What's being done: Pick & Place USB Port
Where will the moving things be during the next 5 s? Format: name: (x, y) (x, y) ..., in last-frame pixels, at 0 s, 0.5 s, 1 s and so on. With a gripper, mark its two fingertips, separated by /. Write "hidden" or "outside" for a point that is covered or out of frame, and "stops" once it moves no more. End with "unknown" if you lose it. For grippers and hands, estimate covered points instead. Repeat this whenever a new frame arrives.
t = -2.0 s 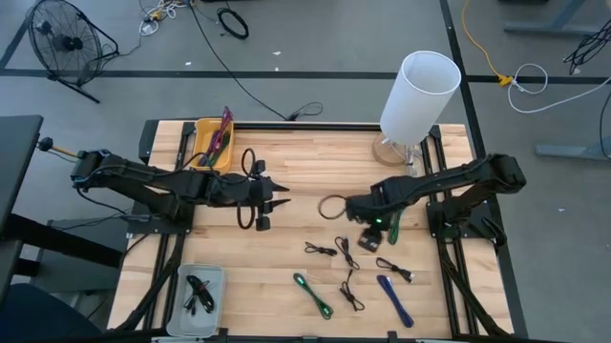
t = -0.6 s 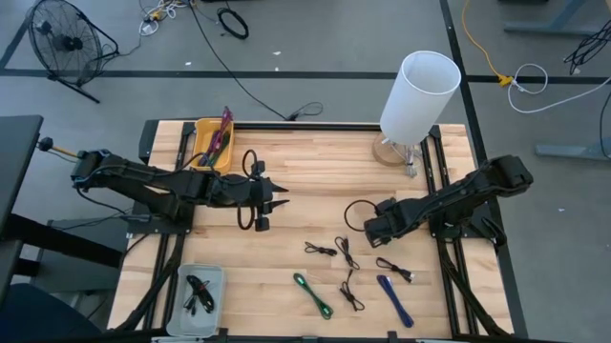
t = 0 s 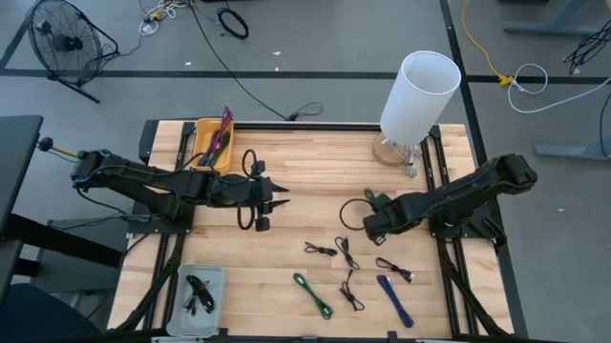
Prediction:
green cable bundle: (376, 204) (334, 196) (307, 192) (303, 192) (300, 186) (282, 167) hidden (210, 150) (210, 149) (210, 148) hidden
robot's left gripper: (288, 191)/(289, 200) (295, 189)/(296, 198) (300, 184)/(301, 194) (300, 185)/(300, 191) (301, 187)/(301, 189) (273, 152)/(274, 154) (226, 123)/(227, 124) (214, 125)/(215, 125) (210, 127)/(219, 131) (232, 113)/(241, 119) (254, 170)/(250, 182)
robot's right gripper: (389, 222)/(389, 222) (329, 200)/(329, 200) (312, 200)/(312, 200) (308, 203)/(308, 203) (307, 206)/(309, 200) stops

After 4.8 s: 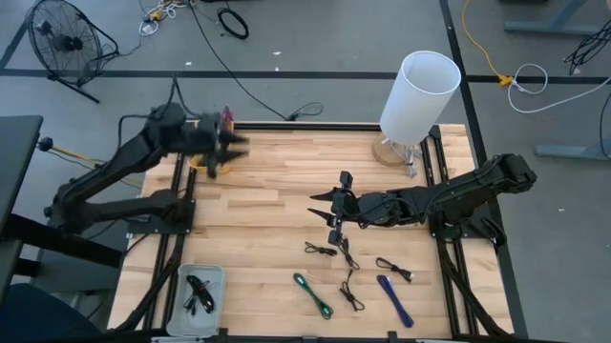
black USB cable: (347, 252) (347, 252) (347, 252) (347, 252) hidden hidden hidden (334, 199) (317, 196) (299, 193) (296, 192)
robot's left gripper: (249, 141)/(249, 152) (276, 188)/(275, 201) (293, 198)/(292, 211) (293, 197)/(293, 210) (294, 197)/(293, 210) (294, 197)/(293, 210) (294, 197)/(293, 210) (295, 196)/(294, 209) (297, 191)/(296, 205) stops
robot's right gripper: (308, 209)/(310, 198) (308, 209)/(310, 198) (309, 220)/(310, 209) (338, 247)/(341, 239) (346, 264)/(351, 257) (348, 261)/(353, 255) (356, 256)/(356, 256) (338, 214)/(338, 213) (309, 206)/(309, 206) (296, 203)/(296, 203) (296, 203)/(296, 203)

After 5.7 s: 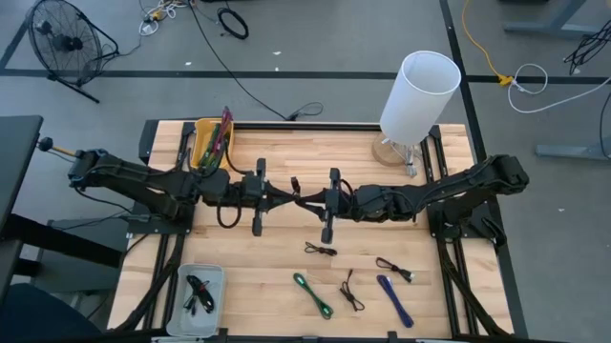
black USB cable: (296, 191) (297, 191) (293, 192) (243, 218) (214, 262) (192, 296) (197, 295) (202, 294) stops
robot's left gripper: (296, 197)/(296, 197) (294, 195)/(294, 195) (286, 197)/(286, 197) (238, 221)/(238, 221) (188, 268)/(188, 268) (187, 292)/(187, 292) (193, 290)/(194, 291) (194, 287)/(198, 291) (261, 225)/(263, 232) (295, 195)/(296, 203) (296, 196)/(296, 204)
robot's right gripper: (297, 204)/(297, 201) (296, 208)/(298, 199) (296, 211)/(298, 196) (299, 205)/(302, 191) (299, 203)/(302, 189) (298, 199)/(302, 185) (298, 199)/(302, 184) (298, 199)/(302, 185) (298, 199)/(302, 185) (298, 199)/(302, 185) (306, 218)/(309, 205)

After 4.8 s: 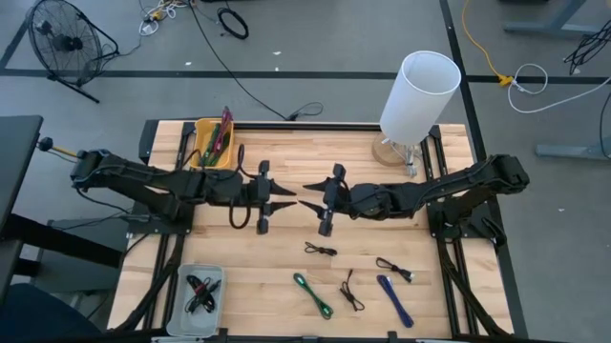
black USB cable: (321, 250) (321, 250) (321, 250) (321, 250) (322, 250) (322, 208) (310, 199) (301, 198) stops
robot's right gripper: (299, 201)/(303, 187) (318, 246)/(321, 235) (318, 249)/(322, 238) (322, 253)/(325, 242) (324, 249)/(324, 248) (322, 216)/(322, 215) (310, 198)/(311, 197) (301, 198)/(301, 197) (300, 197)/(301, 196) (300, 197)/(300, 197) (299, 201)/(302, 192)

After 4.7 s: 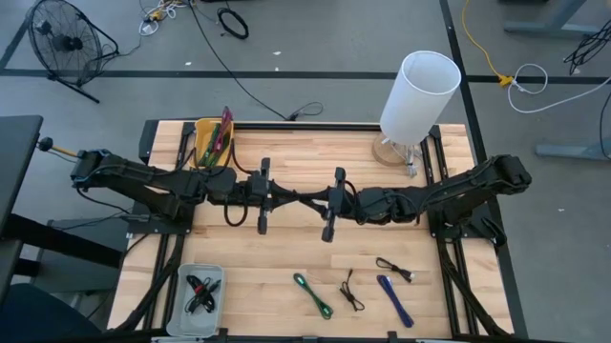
black USB cable: (300, 198) (295, 197) (247, 218) (202, 272) hidden hidden hidden hidden hidden (191, 291) (191, 291)
robot's left gripper: (299, 199)/(299, 200) (295, 198)/(295, 198) (250, 214)/(250, 214) (200, 262)/(201, 262) (193, 296)/(193, 296) (185, 299)/(190, 303) (203, 296)/(207, 303) (267, 218)/(269, 228) (301, 214)/(298, 225) stops
robot's right gripper: (300, 199)/(301, 195) (299, 202)/(302, 191) (304, 189)/(309, 178) (304, 189)/(309, 178) (304, 188)/(309, 178) (304, 187)/(308, 176) (304, 187)/(308, 176) (304, 187)/(308, 177) (304, 187)/(308, 177) (301, 206)/(304, 195) (332, 266)/(333, 257)

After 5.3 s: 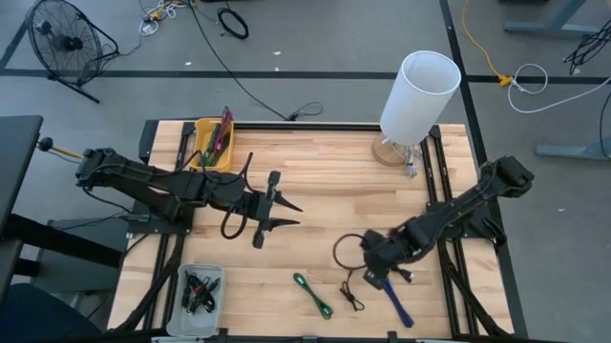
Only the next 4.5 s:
black USB cable: (395, 270) hidden hidden hidden (322, 224) (310, 219) (305, 215) (303, 213) (302, 214) (274, 211)
robot's left gripper: (302, 212)/(299, 222) (302, 212)/(299, 222) (302, 212)/(299, 222) (302, 212)/(299, 222) (302, 211)/(300, 222) (303, 211)/(300, 222) (303, 211)/(300, 222) (303, 213)/(300, 225) (302, 217)/(302, 218) (281, 209)/(281, 209)
robot's right gripper: (371, 270)/(375, 262) (392, 271)/(397, 264) (395, 269)/(399, 265) (375, 262)/(376, 261) (322, 225)/(323, 224) (304, 215)/(304, 214) (302, 220)/(302, 219) (299, 213)/(299, 212) (299, 216)/(300, 208) (299, 217)/(301, 207)

